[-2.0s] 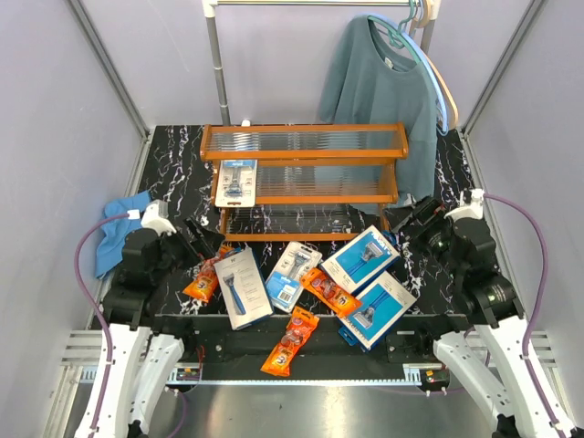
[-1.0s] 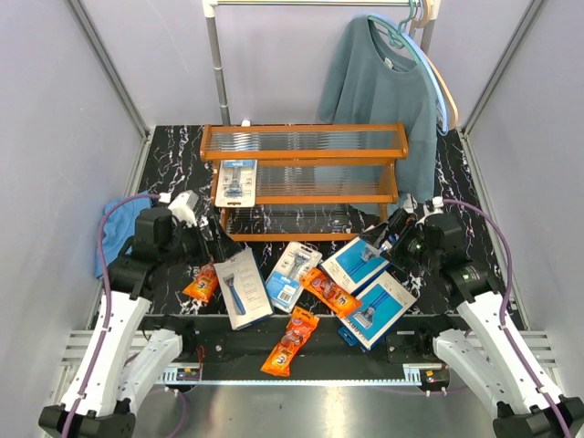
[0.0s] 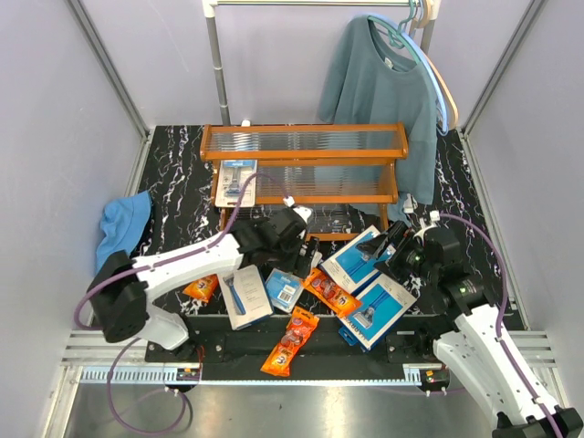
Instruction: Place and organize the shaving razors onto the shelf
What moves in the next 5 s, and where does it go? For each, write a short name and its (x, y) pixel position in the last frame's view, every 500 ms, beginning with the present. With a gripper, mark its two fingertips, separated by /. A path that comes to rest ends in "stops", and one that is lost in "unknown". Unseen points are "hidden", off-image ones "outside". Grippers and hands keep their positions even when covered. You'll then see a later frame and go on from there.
blue and white razor blister pack: (293, 276) (293, 276) (293, 276) (292, 276) (288, 270) (287, 254) (300, 245) (316, 237) (322, 233) (326, 230) (328, 230)
robot's left gripper: (283, 261)/(308, 270) (289, 260)/(304, 266) (291, 266)/(302, 270) (295, 268)/(296, 268) (285, 256)/(287, 257) (290, 241)/(292, 241) (298, 235)/(300, 235) (316, 225)/(318, 225) (323, 217)/(325, 216) (326, 217)/(327, 216) (319, 217)/(329, 214)
robot's right gripper: (358, 246)/(374, 263) (358, 250)/(373, 267) (357, 253)/(372, 270) (356, 254)/(371, 271) (356, 254)/(371, 271) (357, 254)/(371, 271) (357, 249)/(373, 265) (346, 249)/(361, 261) (328, 254)/(342, 262) (332, 250)/(335, 252) (333, 252)/(333, 252)

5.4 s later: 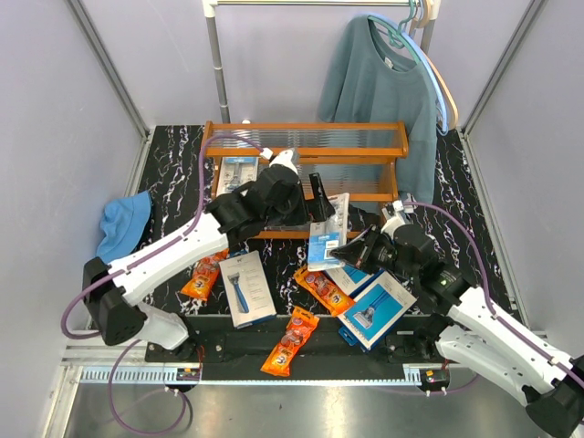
blue and white razor blister pack: (328, 232) (320, 235) (301, 234) (292, 219) (283, 203) (277, 194) (277, 182) (275, 177) (274, 173) (277, 172) (282, 177)
robot's left gripper: (302, 214)/(332, 210) (267, 203)/(299, 200) (244, 202)/(277, 199) (236, 205)/(270, 203) (225, 201)/(259, 198) (222, 203)/(257, 202) (219, 205)/(254, 204) (220, 210)/(255, 209) (220, 212)/(255, 212) stops
robot's right gripper: (334, 254)/(334, 254) (327, 256)/(327, 256) (313, 255)/(313, 255) (305, 239)/(305, 239) (292, 224)/(292, 225) (281, 216)/(281, 216) (286, 202)/(287, 202) (281, 191)/(281, 191) (282, 186)/(283, 186) (282, 179)/(285, 187) (285, 182)/(293, 195)

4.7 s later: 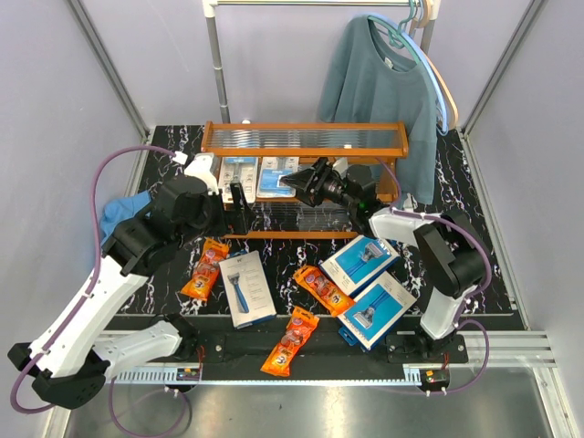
orange razor pouch: (290, 342) (290, 342) (290, 342) (290, 342) (290, 342) (290, 342) (290, 342) (290, 342) (290, 342) (291, 342) (293, 330)
robot's left gripper: (219, 215)/(254, 215) (219, 215)/(253, 215) (220, 215)/(254, 215) (222, 216)/(256, 216) (232, 232)/(265, 234) (263, 266)/(292, 274) (289, 299)/(316, 311) (293, 315)/(320, 329) (288, 323)/(315, 337) (290, 328)/(307, 337) (300, 327)/(301, 327)
robot's right gripper: (283, 179)/(288, 189) (286, 182)/(297, 196) (290, 192)/(303, 206) (293, 199)/(309, 212) (304, 212)/(320, 224) (321, 236)/(336, 247) (331, 251)/(345, 263) (333, 253)/(348, 266) (336, 253)/(349, 266) (338, 256)/(350, 268) (338, 257)/(351, 270)

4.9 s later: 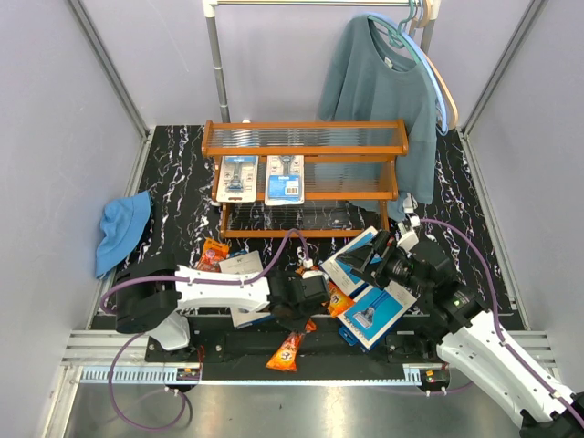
orange razor pouch: (292, 341) (294, 303) (292, 267) (292, 251) (295, 250) (295, 249) (294, 245) (270, 214) (261, 163) (245, 135) (242, 129)
robot's left gripper: (299, 330)/(300, 331) (304, 299)/(305, 299) (291, 239)/(292, 239) (297, 238)/(298, 238) (293, 237)/(302, 236) (269, 237)/(300, 238) (220, 215)/(256, 217) (197, 229)/(235, 231) (186, 249)/(224, 251) (185, 258)/(222, 260) (184, 265)/(220, 267)
robot's right gripper: (338, 257)/(351, 270) (338, 258)/(351, 271) (304, 265)/(321, 274) (283, 265)/(296, 270) (294, 266)/(294, 266) (295, 265)/(295, 265) (293, 263)/(294, 263) (273, 236)/(273, 236) (264, 184)/(265, 184) (249, 154)/(249, 154) (247, 140)/(247, 140)

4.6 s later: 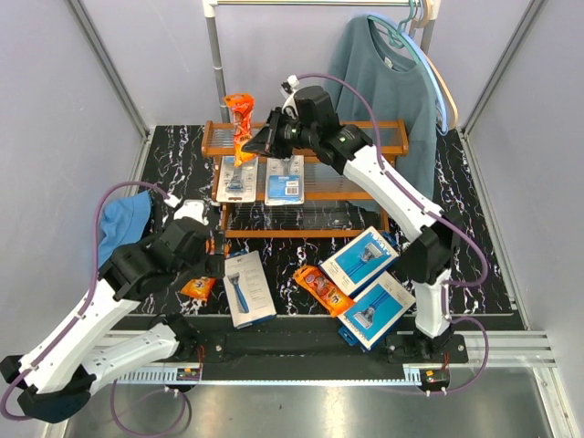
orange razor pouch: (241, 129) (242, 129) (244, 129) (248, 129) (251, 132) (256, 135) stops
robot's left gripper: (184, 261)/(221, 262) (184, 266)/(220, 267) (183, 268)/(220, 269) (183, 269)/(219, 270) (183, 269)/(219, 270) (182, 270)/(219, 270) (182, 271)/(218, 272) (182, 272)/(218, 273) (182, 272)/(218, 273) (184, 274)/(220, 275) (192, 264)/(227, 266)
robot's right gripper: (247, 150)/(247, 150) (246, 141)/(246, 141) (245, 144)/(246, 145) (241, 145)/(250, 152) (241, 140)/(260, 156) (244, 142)/(264, 159) (234, 145)/(254, 161) (236, 145)/(256, 162) (257, 160)/(279, 176) (294, 185)/(312, 200) (301, 207)/(320, 222)

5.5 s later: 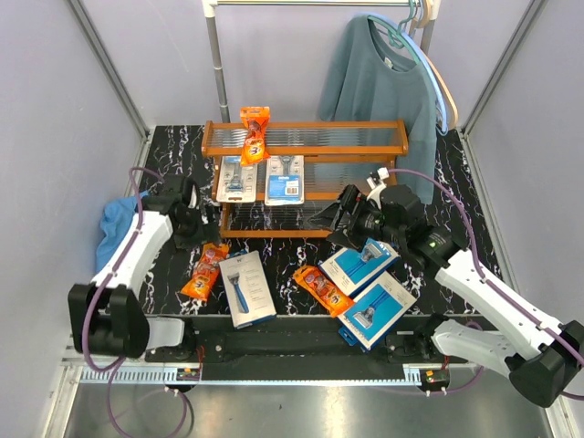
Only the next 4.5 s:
orange razor pouch: (205, 270) (205, 270) (203, 272) (194, 266) (189, 242) (206, 231) (223, 219) (231, 217) stops
robot's left gripper: (188, 252)/(217, 245) (197, 253)/(221, 245) (202, 261)/(216, 256) (208, 258)/(209, 258) (205, 228)/(206, 228) (226, 212)/(227, 211) (229, 195)/(229, 194) (235, 193)/(235, 192) (237, 194)/(237, 193) (240, 208)/(234, 182)
robot's right gripper: (309, 221)/(327, 236) (315, 228)/(332, 243) (317, 232)/(333, 247) (318, 234)/(334, 250) (308, 237)/(327, 250) (268, 242)/(289, 246) (237, 247)/(257, 245) (227, 241)/(243, 239) (230, 238)/(233, 237) (232, 238)/(232, 238)

